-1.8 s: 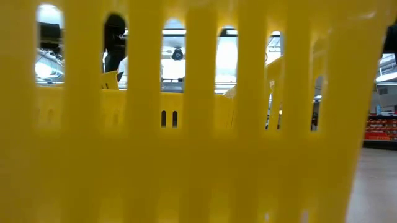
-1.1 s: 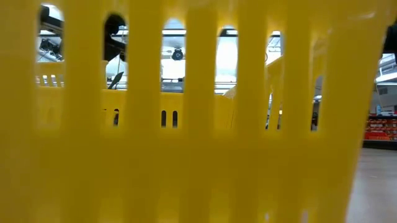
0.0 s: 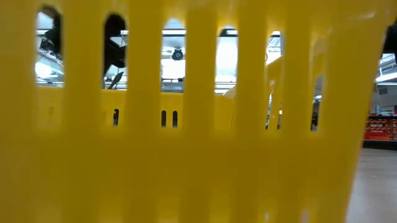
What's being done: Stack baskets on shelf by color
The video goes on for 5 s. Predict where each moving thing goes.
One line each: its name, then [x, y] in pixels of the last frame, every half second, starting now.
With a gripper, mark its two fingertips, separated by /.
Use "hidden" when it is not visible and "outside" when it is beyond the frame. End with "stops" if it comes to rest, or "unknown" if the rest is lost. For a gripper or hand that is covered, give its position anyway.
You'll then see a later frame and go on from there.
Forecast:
yellow plastic basket: [186, 111] [186, 111] [186, 111] [186, 111] [185, 111] [126, 74] [68, 38] [51, 63] [45, 88] [46, 106] [67, 113]
yellow plastic basket: hidden hidden hidden hidden hidden hidden [48, 124] [47, 124] [44, 125] [46, 123] [67, 120]
yellow plastic basket: hidden hidden hidden hidden hidden hidden [48, 132] [47, 132] [44, 133] [45, 132] [66, 129]
left gripper: [81, 77]/[102, 74] [78, 56]/[115, 58] [74, 81]/[119, 81] [64, 110]/[107, 100] [65, 133]/[93, 121] [81, 87]/[93, 84] [86, 43]/[92, 42] [58, 71]/[65, 70] [60, 93]/[68, 92] [68, 111]/[85, 110] [106, 116]/[133, 116]

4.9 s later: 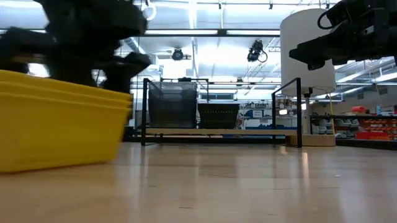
yellow plastic basket: [55, 113] [118, 116] [118, 116] [118, 116] [151, 118] [192, 121] [198, 121] stops
yellow plastic basket: [54, 120] [118, 122] [118, 122] [118, 122] [151, 124] [192, 128] [198, 128] stops
yellow plastic basket: [53, 129] [118, 130] [118, 130] [118, 130] [151, 132] [192, 134] [198, 134] stops
left gripper: [84, 121]/[115, 121] [197, 99]/[207, 95] [118, 88]/[125, 85] [34, 116]/[38, 111] [66, 135]/[72, 130] [160, 138]/[167, 134] [181, 119]/[187, 115] [149, 71]/[155, 68] [124, 53]/[128, 49] [113, 46]/[117, 42] [110, 42]/[113, 39]
right gripper: [290, 54]/[297, 46] [290, 54]/[297, 46] [289, 53]/[297, 45] [289, 52]/[297, 44] [288, 48]/[296, 40] [288, 42]/[296, 34] [288, 33]/[297, 17] [287, 33]/[295, 17] [266, 47]/[265, 38] [238, 58]/[237, 48] [209, 70]/[206, 56]

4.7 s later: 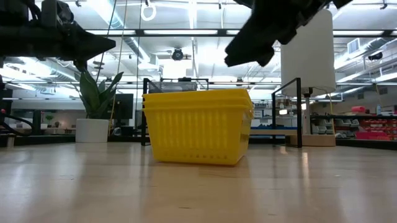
yellow plastic basket: [198, 121] [198, 121] [207, 122] [216, 123] [240, 117] [275, 81] [270, 51] [262, 76] [260, 97] [261, 112] [261, 113]
yellow plastic basket: [198, 128] [198, 128] [207, 128] [216, 129] [240, 123] [275, 87] [269, 56] [262, 80] [260, 100] [261, 115] [261, 115]
yellow plastic basket: [198, 134] [198, 134] [207, 135] [216, 135] [240, 129] [276, 93] [269, 61] [261, 84] [260, 103] [261, 118] [261, 118]
left gripper: [112, 46]/[116, 43] [109, 40]/[112, 37] [103, 40]/[106, 37] [98, 41]/[101, 38] stops
right gripper: [226, 62]/[226, 50] [198, 76]/[193, 59] [205, 101]/[204, 89] [213, 127]/[215, 118] [240, 138]/[243, 131] [285, 96]/[286, 90] [273, 62]/[274, 58] [263, 88]/[264, 84] [261, 107]/[262, 103] [263, 120]/[264, 117] [261, 107]/[261, 101]

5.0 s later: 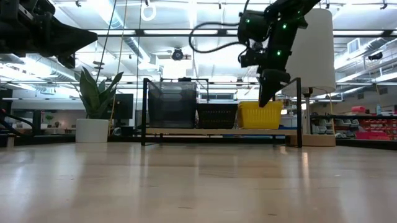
right gripper: [261, 107]/[261, 101] [261, 70]/[260, 66] [263, 48]/[261, 43] [275, 46]/[276, 39] [295, 57]/[298, 49] [309, 57]/[315, 49] [313, 61]/[319, 53] [313, 61]/[319, 54] [313, 64]/[318, 58] stops

